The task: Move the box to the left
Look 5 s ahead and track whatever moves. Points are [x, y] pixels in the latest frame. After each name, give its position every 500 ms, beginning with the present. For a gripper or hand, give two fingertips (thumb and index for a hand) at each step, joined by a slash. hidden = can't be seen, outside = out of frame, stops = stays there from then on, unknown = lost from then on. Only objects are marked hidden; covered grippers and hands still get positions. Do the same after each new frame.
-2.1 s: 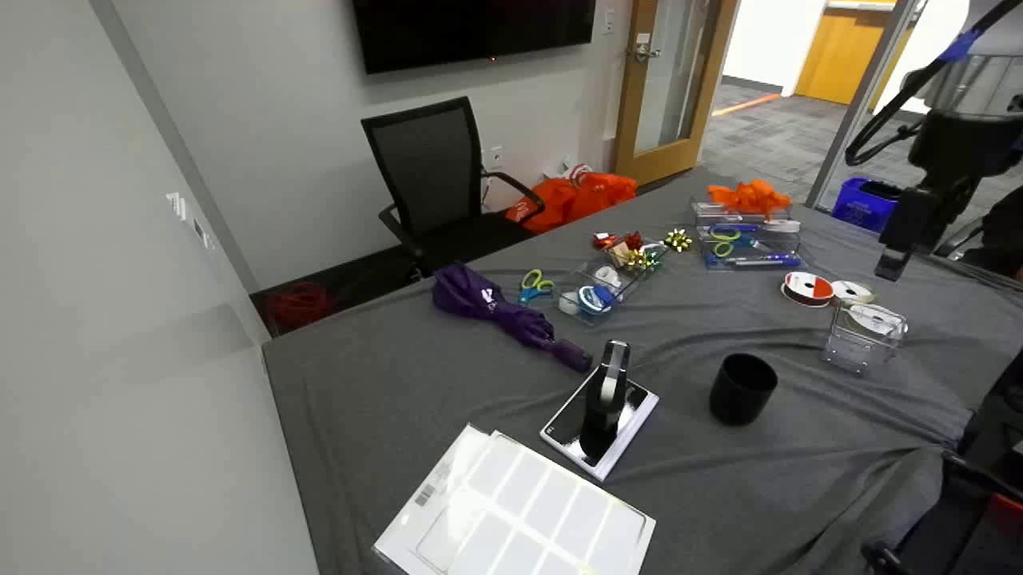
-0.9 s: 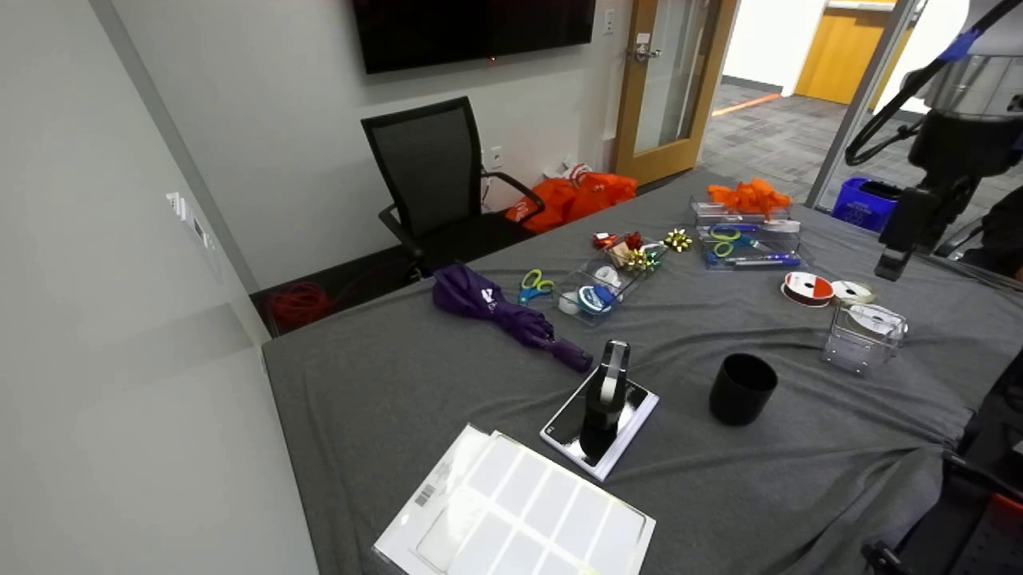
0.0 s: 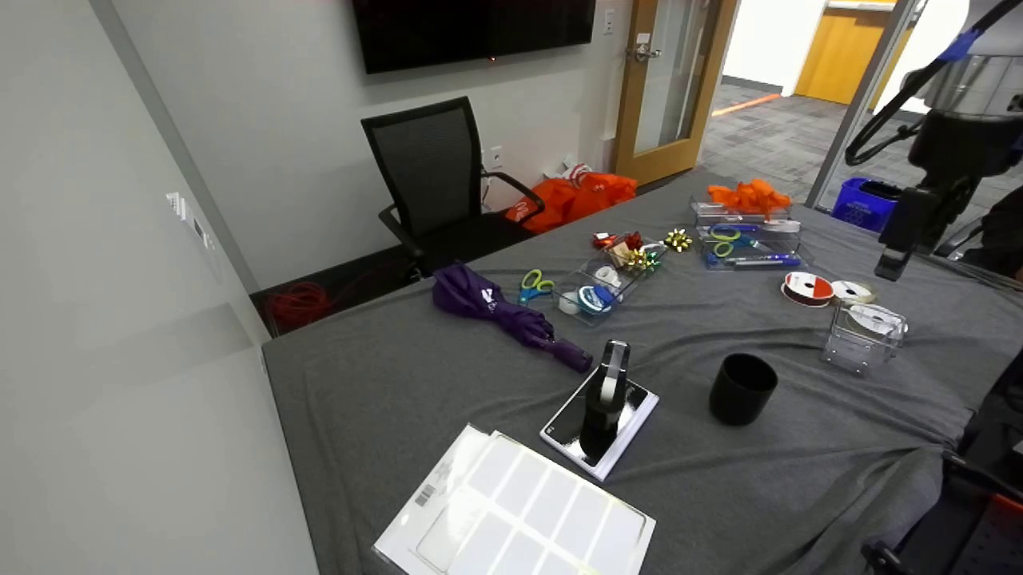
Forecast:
gripper: [916, 247]/[887, 272] [916, 247]/[887, 272] [916, 247]/[887, 272] [916, 247]/[887, 272] [916, 247]/[887, 272] [916, 247]/[887, 272] [916, 247]/[887, 272] [916, 247]/[887, 272] [903, 240]/[868, 259] [937, 239]/[897, 250] [927, 256]/[903, 273]

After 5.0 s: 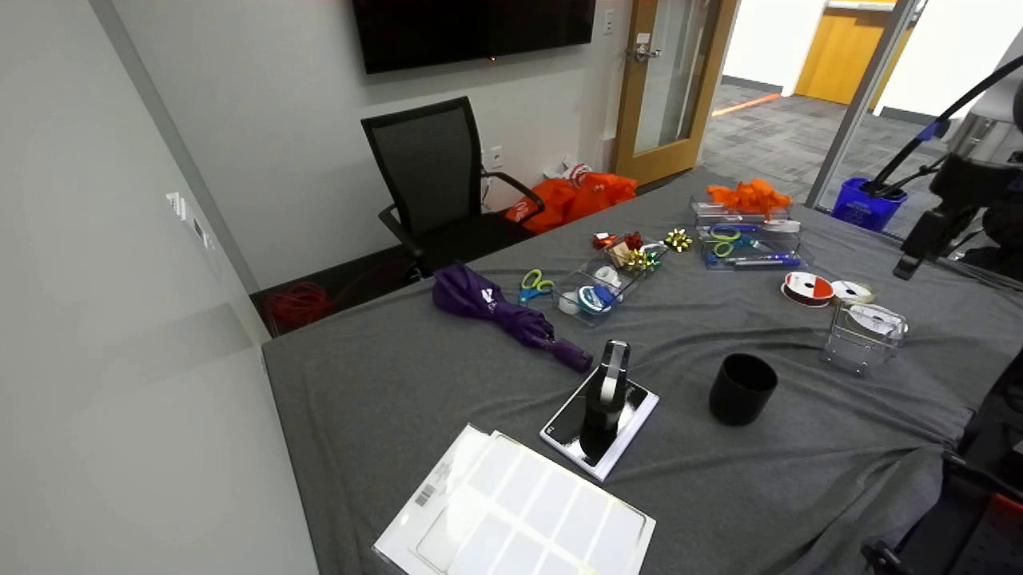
clear plastic box: [862, 340] [862, 340] [862, 340] [862, 340] [862, 340] [863, 339] [851, 335] [811, 314] [766, 275] [742, 261] [731, 259]
gripper: [927, 256]/[903, 273] [875, 284]/[869, 303] [874, 286]/[868, 306] [878, 305]/[874, 326] [866, 328]/[867, 352] [838, 350]/[841, 362] [837, 345]/[837, 347] [790, 323]/[789, 324] [736, 266]/[735, 266] [713, 256]/[711, 256] [698, 251]/[695, 251]

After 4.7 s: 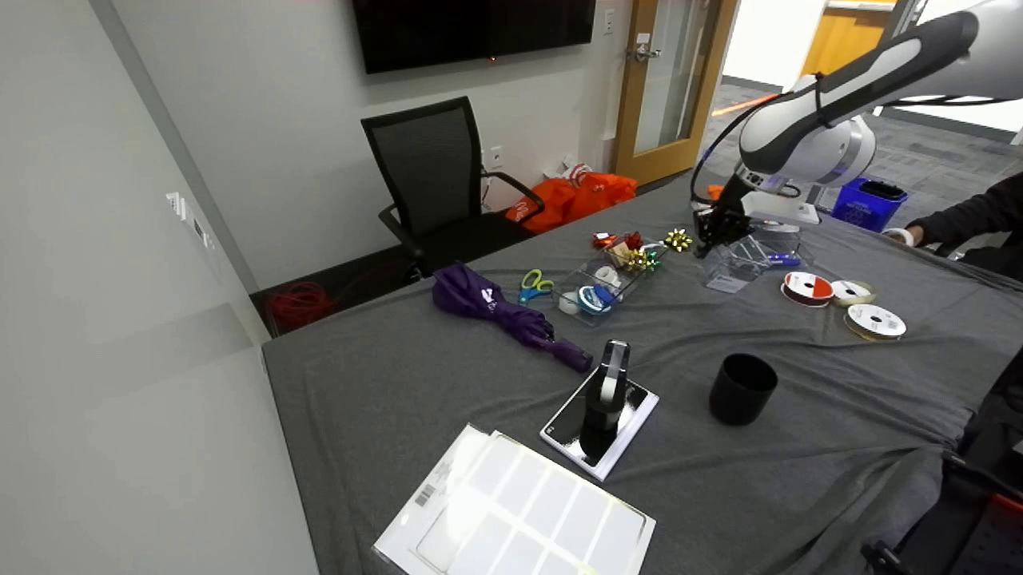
human hand: [898, 232]/[890, 238] [910, 242]/[907, 247] [919, 248]/[916, 253] [930, 250]/[927, 255] [938, 252]/[933, 257] outside outside outside outside outside outside
gripper: [702, 255]/[700, 255] [698, 251]/[696, 251] [694, 248]/[692, 248] [695, 248]/[692, 248] [701, 248]/[699, 248] [700, 244]/[698, 244] [702, 256]/[699, 256] [700, 271]/[697, 270] [707, 267]/[689, 265] [718, 253]/[681, 250] [725, 239]/[685, 236]

